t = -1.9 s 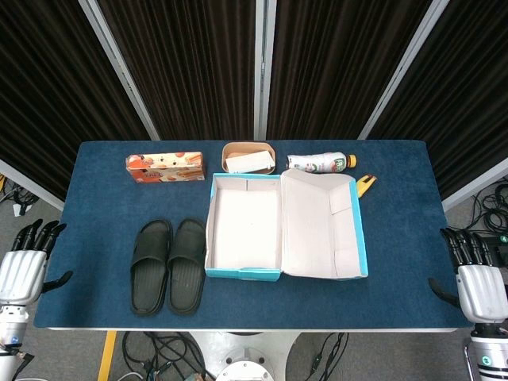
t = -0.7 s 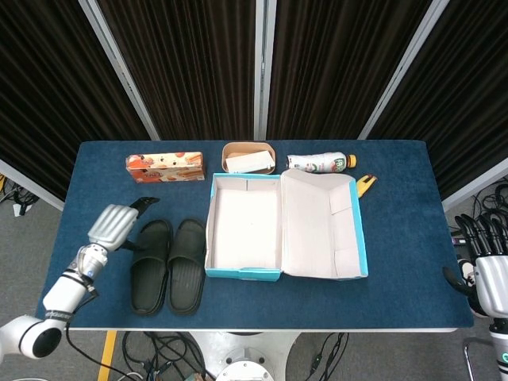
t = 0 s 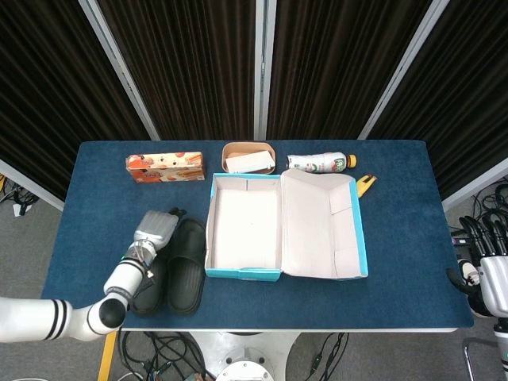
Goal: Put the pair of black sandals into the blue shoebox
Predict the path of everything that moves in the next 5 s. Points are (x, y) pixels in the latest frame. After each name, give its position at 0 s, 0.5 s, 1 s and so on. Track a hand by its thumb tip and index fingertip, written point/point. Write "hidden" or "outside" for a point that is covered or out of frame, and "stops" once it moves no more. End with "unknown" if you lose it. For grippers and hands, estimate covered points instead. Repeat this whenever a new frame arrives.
black sandal: (187, 265) (187, 265) (187, 265) (187, 264) (179, 251) (191, 220) (236, 209) (255, 211) (261, 225) (262, 228) (265, 229)
left robot hand: (174, 245)/(186, 212) (187, 252)/(201, 221) (187, 255)/(200, 227) (186, 253)/(196, 225) (178, 242)/(179, 211) (183, 217)/(186, 181) (228, 207)/(232, 170) (247, 211)/(251, 174) (253, 224)/(259, 190) (252, 230)/(257, 195) (257, 231)/(261, 183)
right robot hand: (448, 270)/(460, 218) (452, 271)/(465, 220) (453, 271)/(468, 220) (454, 271)/(469, 220) (455, 270)/(470, 219) (458, 265)/(471, 215) (460, 263)/(475, 214) (460, 263)/(475, 213) (459, 263)/(472, 213) (460, 263)/(474, 214) (460, 264)/(476, 215)

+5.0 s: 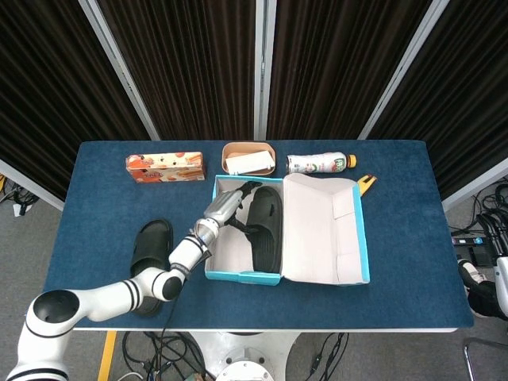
black sandal: (151, 267) (151, 267) (151, 267) (151, 267) (157, 261) (167, 222) (212, 208) (233, 208) (237, 221) (235, 225) (234, 230)
left robot hand: (257, 231)/(261, 183) (192, 234)/(199, 186) (144, 255)/(151, 206) (141, 258)/(149, 223) (145, 255)/(149, 223) (152, 220)/(156, 186) (195, 206)/(204, 171) (218, 206)/(227, 171) (223, 221)/(230, 186) (221, 225)/(229, 191) (222, 231)/(229, 196)
right robot hand: (460, 264)/(476, 215) (455, 265)/(470, 214) (448, 265)/(461, 213) (448, 266)/(461, 214) (447, 266)/(460, 214) (447, 267)/(460, 215) (452, 268)/(466, 216) (457, 268)/(471, 217) stops

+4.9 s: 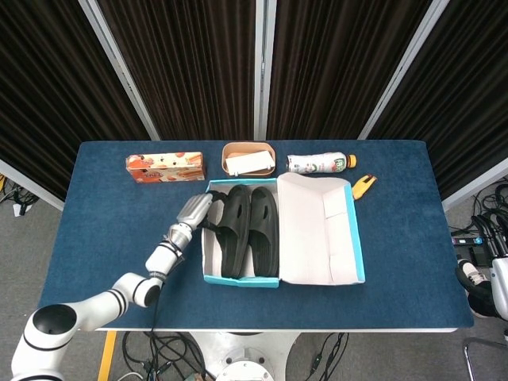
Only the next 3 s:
left robot hand: (222, 231)/(229, 198) (221, 232)/(232, 190) (221, 235)/(234, 190) (227, 240)/(242, 200) (218, 233)/(233, 194) (161, 229)/(166, 187) (96, 233)/(87, 191)
right robot hand: (457, 268)/(471, 217) (459, 269)/(475, 218) (459, 269)/(475, 219) (460, 269)/(475, 219) (461, 269)/(477, 219) (454, 272)/(470, 222) (444, 276)/(457, 225)

